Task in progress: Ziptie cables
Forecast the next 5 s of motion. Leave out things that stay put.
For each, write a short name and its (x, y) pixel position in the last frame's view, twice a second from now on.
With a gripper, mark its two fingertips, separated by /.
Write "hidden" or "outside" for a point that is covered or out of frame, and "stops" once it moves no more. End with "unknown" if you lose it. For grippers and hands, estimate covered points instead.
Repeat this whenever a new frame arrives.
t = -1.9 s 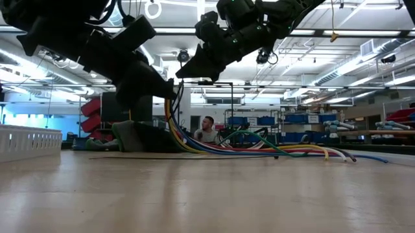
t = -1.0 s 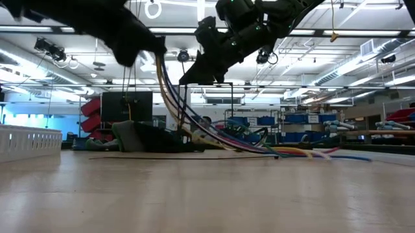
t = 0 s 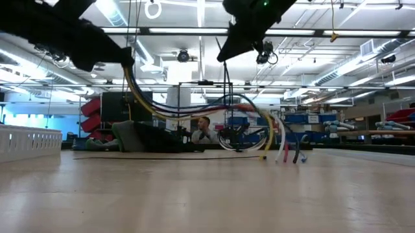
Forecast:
bundle of multicolored cables: (207, 113) (206, 141) (207, 145) (207, 135) (206, 129) (204, 125) (202, 123) (202, 122) stops
black zip tie: (226, 82) (219, 115) (218, 115) (208, 105) (202, 97) (198, 91) (196, 89) (195, 88) (195, 87) stops
robot's left gripper: (132, 62)/(133, 62) (126, 81)/(127, 81) (124, 58)/(127, 60) (150, 53)/(150, 45) (185, 77)/(187, 70) (192, 71)/(193, 62) (194, 69)/(193, 62) (194, 67)/(194, 64) stops
robot's right gripper: (218, 60)/(218, 60) (209, 95)/(209, 95) (209, 95)/(209, 95) (198, 84)/(198, 84) (188, 73)/(188, 73) (184, 67)/(184, 67) (183, 66)/(183, 66) (183, 65)/(183, 65) (181, 62)/(181, 62) (180, 59)/(180, 60) (181, 58)/(181, 58)

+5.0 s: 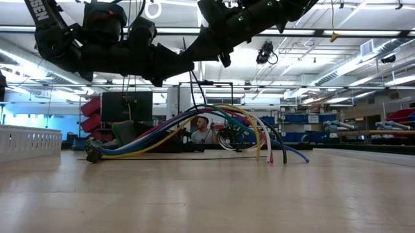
bundle of multicolored cables: (200, 120) (200, 119) (195, 115) (192, 114) (195, 117) stops
black zip tie: (196, 85) (196, 84) (193, 79) (192, 77) (194, 82) stops
black zip tie: (173, 159) (173, 159) (175, 159) (181, 159) stops
robot's left gripper: (194, 67)/(194, 67) (194, 68)/(194, 67) (193, 74)/(193, 73) (190, 84)/(191, 83) (183, 70)/(183, 68) (191, 75)/(191, 71) (191, 67)/(191, 58) (197, 67)/(197, 60) (197, 65)/(197, 62) (197, 65)/(197, 65) (196, 69)/(196, 69)

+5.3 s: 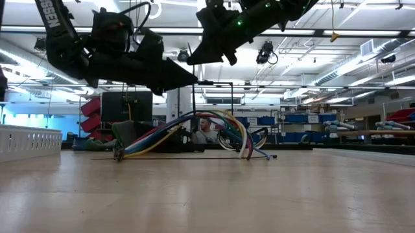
bundle of multicolored cables: (195, 123) (195, 136) (195, 142) (195, 144) (195, 144) (195, 143) (194, 138) (193, 139) (192, 146) stops
black zip tie: (193, 87) (195, 111) (204, 113) (203, 116) (202, 116) (201, 113) (200, 107) (199, 109) (199, 117) stops
black zip tie: (185, 159) (185, 159) (180, 158) (179, 158) (179, 158) (179, 158) (176, 158) stops
robot's left gripper: (198, 80)/(198, 80) (199, 99)/(200, 98) (208, 103)/(209, 103) (205, 113)/(206, 113) (202, 117)/(202, 117) (200, 123)/(200, 123) (200, 123)/(200, 123) (198, 123)/(199, 123) (195, 116)/(197, 117) (197, 117)/(201, 118) (199, 122)/(202, 123)
robot's right gripper: (187, 63)/(187, 63) (199, 87)/(199, 87) (201, 91)/(201, 91) (200, 89)/(200, 89) (201, 88)/(201, 88) (200, 81)/(200, 81) (203, 72)/(203, 72) (203, 75)/(203, 75) (201, 81)/(201, 81) stops

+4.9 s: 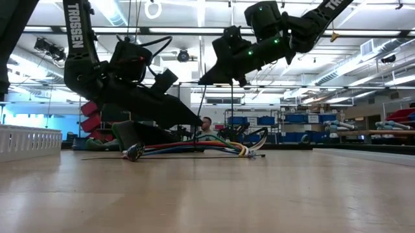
bundle of multicolored cables: (192, 146) (192, 145) (192, 145) (192, 145) (192, 145) (191, 145) (191, 145) (191, 144) (192, 136) (190, 134) (187, 134)
black zip tie: (198, 117) (198, 115) (198, 113) (198, 111) (197, 110) (196, 108) (195, 107) (195, 107) (195, 95) (193, 94) (191, 95)
robot's left gripper: (199, 122)/(202, 123) (198, 126)/(199, 127) (198, 127)/(198, 127) (198, 128)/(198, 128) (195, 134)/(195, 135) (192, 138)/(193, 138) (192, 140)/(192, 140) (193, 136)/(193, 136) (195, 127)/(195, 127) (190, 122)/(190, 122) (190, 122)/(190, 122)
robot's right gripper: (201, 81)/(201, 81) (200, 78)/(200, 78) (199, 73)/(199, 74) (199, 72)/(199, 72) (199, 69)/(199, 69) (198, 64)/(198, 64) (197, 63)/(197, 63) (215, 52)/(217, 55) (228, 105)/(227, 109) (263, 134)/(258, 132) (262, 159)/(256, 156)

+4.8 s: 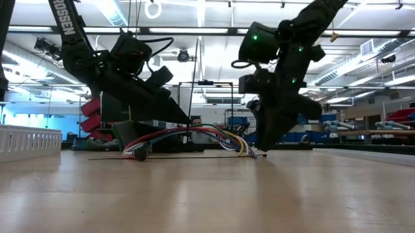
bundle of multicolored cables: (187, 134) (187, 134) (185, 139) (183, 145) (186, 149) (197, 151) (202, 151) stops
black zip tie: (191, 95) (191, 95) (190, 100) (187, 107) (190, 111) (200, 113) (204, 114) stops
black zip tie: (178, 158) (178, 158) (198, 115) (224, 62) (233, 29) (220, 26) (211, 26) (206, 27) (202, 29) (202, 30) (199, 51)
robot's left gripper: (190, 122)/(190, 122) (190, 122)/(190, 122) (189, 124)/(189, 124) (180, 139)/(180, 139) (183, 137)/(183, 137) (202, 100)/(202, 99) (197, 107)/(199, 102) (158, 93)/(163, 84) (161, 74)/(161, 59) (161, 71)/(161, 57) (171, 55)/(172, 40)
robot's right gripper: (262, 151)/(256, 149) (267, 161)/(267, 161) (277, 122)/(277, 122) (310, 64)/(310, 64) (299, 18)/(299, 18) (277, 29)/(277, 29) (273, 28)/(273, 28) (268, 46)/(268, 46) (255, 51)/(255, 51) (248, 54)/(248, 54) (244, 71)/(244, 71)

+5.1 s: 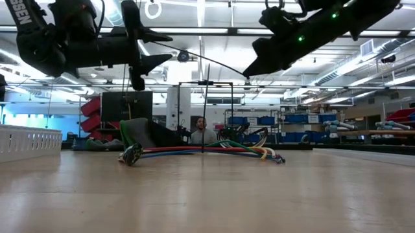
black zip tie: (198, 56) (195, 55) (193, 55) (193, 55) (192, 56) (192, 56) (193, 56) (191, 56) (188, 55) (185, 55) (184, 55)
robot's left gripper: (172, 54)/(172, 39) (172, 60)/(173, 46) (169, 57)/(171, 43) (167, 57)/(168, 43) (165, 55)/(167, 41) (166, 49)/(167, 40) (165, 49)/(166, 42) (165, 49)/(166, 43) (166, 45)/(166, 44) (167, 43)/(167, 43) (172, 45)/(172, 45)
robot's right gripper: (242, 73)/(242, 73) (239, 75)/(239, 75) (238, 76)/(238, 76) (238, 76)/(238, 76) (238, 76)/(238, 76) (239, 76)/(239, 76) (239, 76)/(239, 76) (238, 74)/(238, 74) (238, 74)/(238, 74) (229, 66)/(229, 66) (221, 49)/(222, 48)

